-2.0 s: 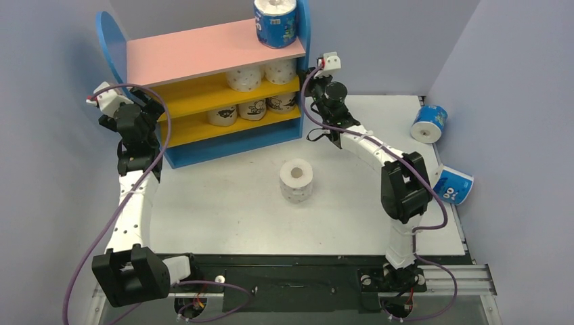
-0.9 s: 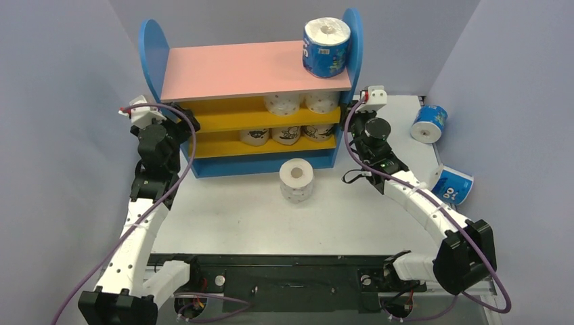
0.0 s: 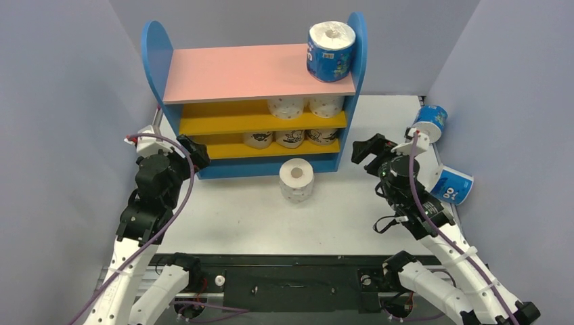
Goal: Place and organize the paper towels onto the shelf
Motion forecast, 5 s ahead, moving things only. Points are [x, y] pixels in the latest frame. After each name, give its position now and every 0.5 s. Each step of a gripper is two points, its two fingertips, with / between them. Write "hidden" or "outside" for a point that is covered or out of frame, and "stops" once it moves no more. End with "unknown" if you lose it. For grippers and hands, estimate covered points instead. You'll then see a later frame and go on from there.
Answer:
white dotted paper roll: [296, 180] [296, 180] [296, 180] [296, 180] [296, 180] [279, 155] [264, 140] [259, 137] [257, 134] [254, 127] [256, 125]
robot's left gripper: [179, 157]/[204, 145] [197, 182]/[219, 171] [204, 193]/[226, 183] [206, 190]/[228, 181] [208, 183]/[229, 174] [204, 161]/[227, 162] [215, 151]/[237, 161] [225, 147]/[247, 157] [230, 143]/[252, 153] [233, 137]/[256, 145] [239, 136]/[261, 144]
robot's right gripper: [353, 142]/[373, 151] [314, 177]/[335, 184] [299, 173]/[319, 178] [299, 175]/[315, 179] [304, 181]/[311, 183] [286, 150]/[293, 151] [270, 133]/[278, 135] [265, 129]/[273, 131] [264, 126]/[272, 128] [261, 118]/[269, 120] [256, 115]/[272, 119]

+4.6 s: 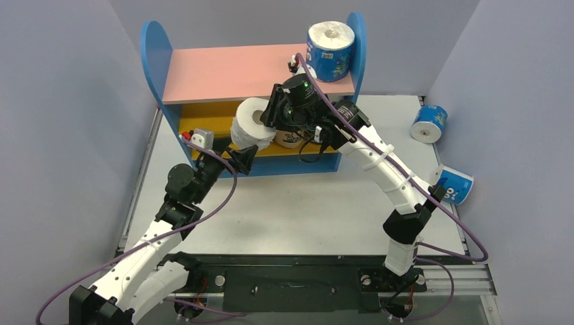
robot's left gripper: [235, 137]/[257, 145] [240, 136]/[262, 144] [242, 137]/[264, 145] [244, 138]/[266, 146] [245, 141]/[267, 149] [247, 139]/[268, 146] [246, 139]/[268, 145] [246, 137]/[268, 143] [246, 138]/[268, 143] [245, 138]/[267, 143] [235, 135]/[259, 141]
robot's right gripper: [261, 118]/[269, 120] [255, 115]/[273, 120] [256, 118]/[272, 123] [261, 119]/[273, 122] [263, 122]/[274, 125] [259, 117]/[274, 122] [256, 115]/[275, 122] [264, 110]/[275, 115] [264, 110]/[274, 114] [262, 109]/[272, 114] [261, 102]/[269, 107]

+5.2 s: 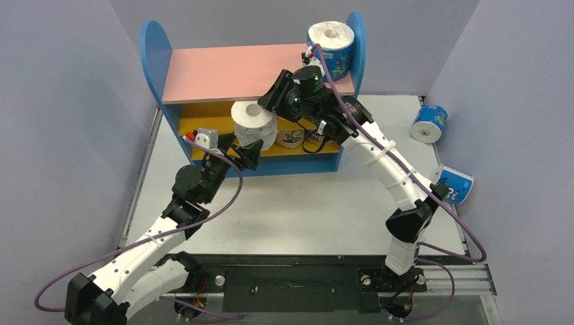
white dotted paper roll: [254, 126] [253, 124] [249, 114] [246, 109] stops
robot's left gripper: [238, 133]/[262, 139] [237, 129]/[262, 134] [226, 122]/[254, 122] [221, 116]/[248, 114] [225, 117]/[251, 116] [204, 148]/[229, 147] [219, 178]/[241, 173] [226, 181]/[246, 175] [228, 182]/[248, 177] [230, 183]/[250, 177] [234, 183]/[253, 178]
robot's right gripper: [259, 101]/[268, 106] [256, 99]/[272, 108] [277, 113]/[293, 120] [309, 141]/[323, 145] [347, 144]/[363, 150] [420, 150]/[435, 169] [453, 176]/[463, 198] [456, 182]/[463, 202] [438, 187]/[444, 205] [422, 179]/[430, 198] [461, 180]/[466, 204]

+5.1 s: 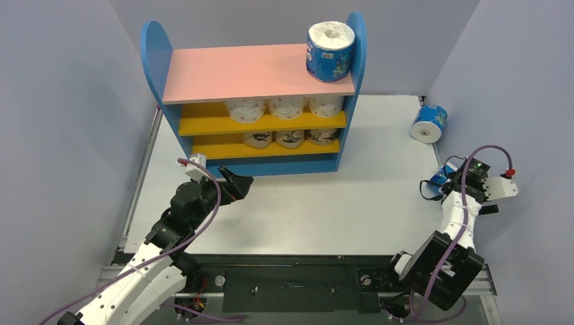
blue wrapped paper roll: [448, 180] [445, 178] [430, 171] [416, 170] [408, 170] [406, 170] [407, 169] [407, 168] [395, 165] hidden hidden
robot's left gripper: [234, 183]/[253, 178] [235, 183]/[254, 178] [239, 184]/[257, 179] [239, 183]/[257, 179] [239, 184]/[257, 179] [237, 182]/[254, 178] [238, 183]/[255, 180] [238, 183]/[255, 180] [238, 184]/[255, 181] [234, 186]/[252, 183] [226, 192]/[244, 187]
robot's right gripper: [462, 182]/[467, 206] [462, 170]/[466, 191] [434, 161]/[438, 179] [429, 162]/[433, 181] [416, 160]/[421, 179] [413, 164]/[418, 184] [411, 165]/[416, 183] [409, 163]/[412, 175] [405, 160]/[410, 169] [343, 196]/[355, 197] [285, 213]/[296, 207]

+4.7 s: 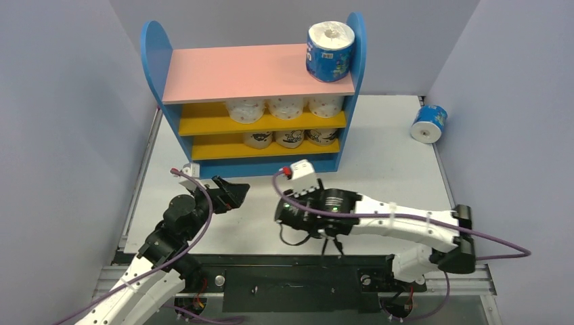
blue wrapped paper roll: hidden hidden [295, 220] [295, 220] [295, 220] [295, 220] [291, 188] [283, 131] [275, 74] [276, 57] [278, 57]
robot's left gripper: [231, 189]/[249, 185] [224, 195]/[242, 189] [224, 203]/[244, 193] [235, 203]/[255, 196] [267, 209]/[289, 209] [277, 214]/[294, 215] [278, 211]/[284, 212] [256, 145]/[264, 146] [246, 66]/[255, 64] [258, 54]/[266, 52] [257, 57]/[265, 55]
robot's right gripper: [302, 210]/[314, 206] [281, 214]/[291, 207] [284, 223]/[293, 215] [281, 222]/[304, 208] [325, 202]/[348, 203] [328, 201]/[350, 204] [330, 200]/[352, 203] [332, 194]/[354, 197] [327, 182]/[349, 184] [326, 178]/[349, 179] [326, 178]/[349, 179]

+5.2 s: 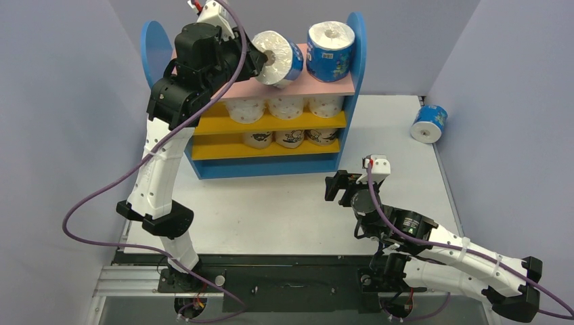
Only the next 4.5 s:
blue wrapped paper roll: [278, 59] [285, 49] stops
robot's left gripper: [257, 58]/[265, 56] [248, 54]/[275, 46] [236, 66]/[264, 59] [204, 128]/[228, 128] [211, 163]/[233, 163] [206, 172]/[230, 171] [198, 174]/[222, 174] stops
robot's right gripper: [326, 178]/[349, 179] [327, 177]/[350, 178] [351, 167]/[373, 174] [424, 148]/[436, 169] [428, 131]/[428, 152] [435, 125]/[431, 143] [436, 112]/[431, 130] [429, 107]/[425, 125] [428, 112]/[424, 130] [427, 114]/[425, 129]

